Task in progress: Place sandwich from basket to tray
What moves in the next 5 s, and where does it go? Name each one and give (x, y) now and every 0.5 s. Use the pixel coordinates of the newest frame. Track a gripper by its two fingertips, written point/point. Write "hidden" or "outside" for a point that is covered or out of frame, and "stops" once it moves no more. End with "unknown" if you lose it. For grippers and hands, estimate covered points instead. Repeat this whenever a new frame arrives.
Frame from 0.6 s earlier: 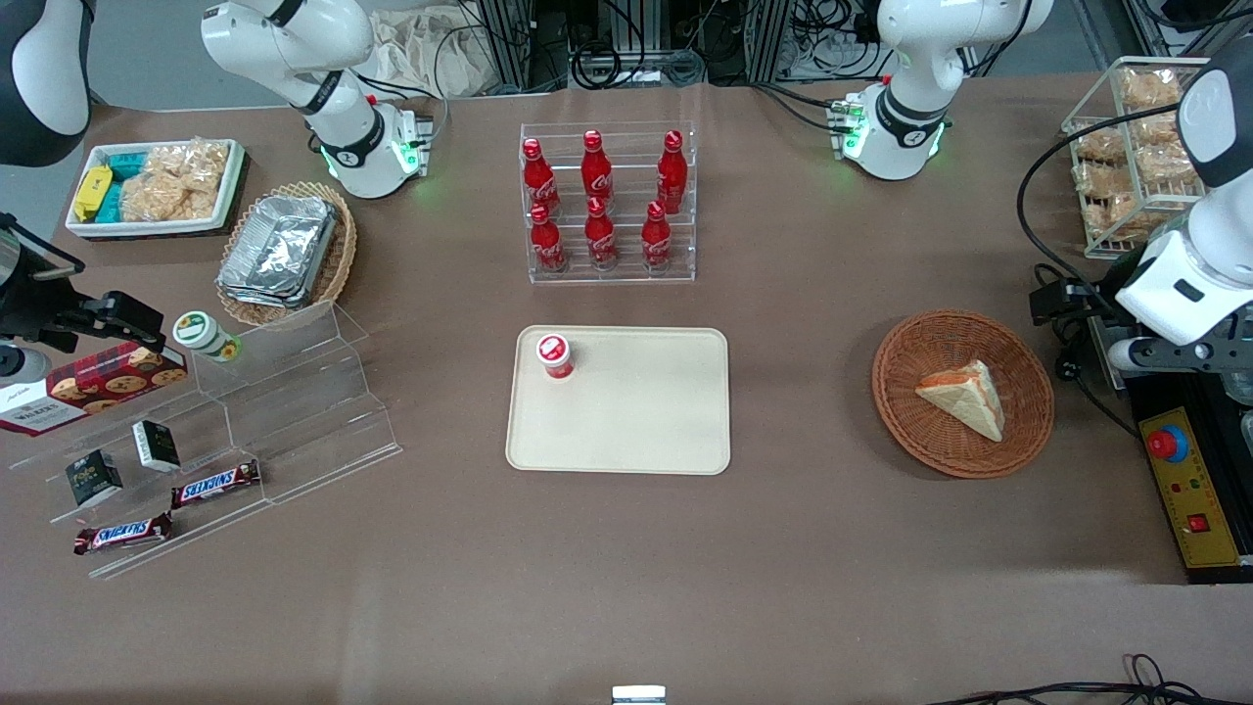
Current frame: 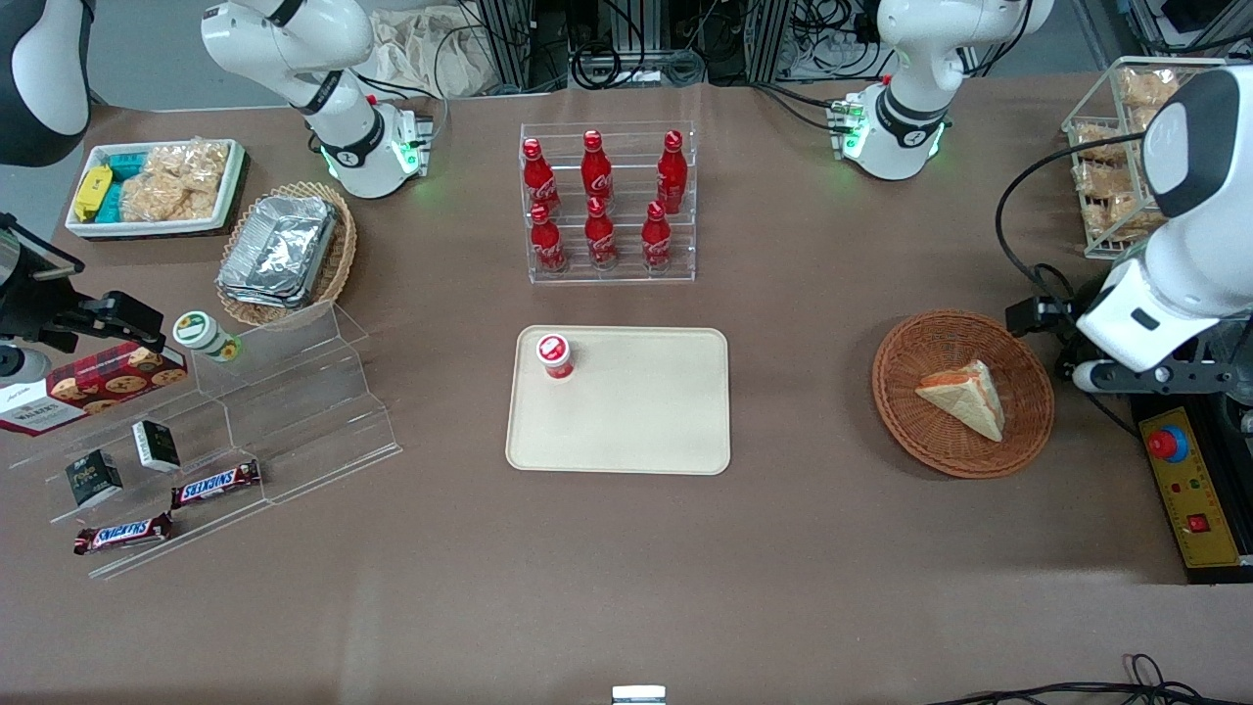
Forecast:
triangular wrapped sandwich: (965, 398) (965, 398) (965, 398) (964, 397) (948, 395) (932, 392) (891, 394) (750, 415) hidden hidden (687, 419)
right gripper: (1077, 360)/(1120, 360) (1038, 376)/(1072, 370) (998, 392)/(1024, 379) (960, 407)/(978, 388) (944, 397)/(968, 386) (928, 387)/(957, 384) (886, 383)/(919, 387) (716, 414)/(746, 414) (677, 419)/(705, 419) (708, 413)/(740, 413) (814, 396)/(854, 396)

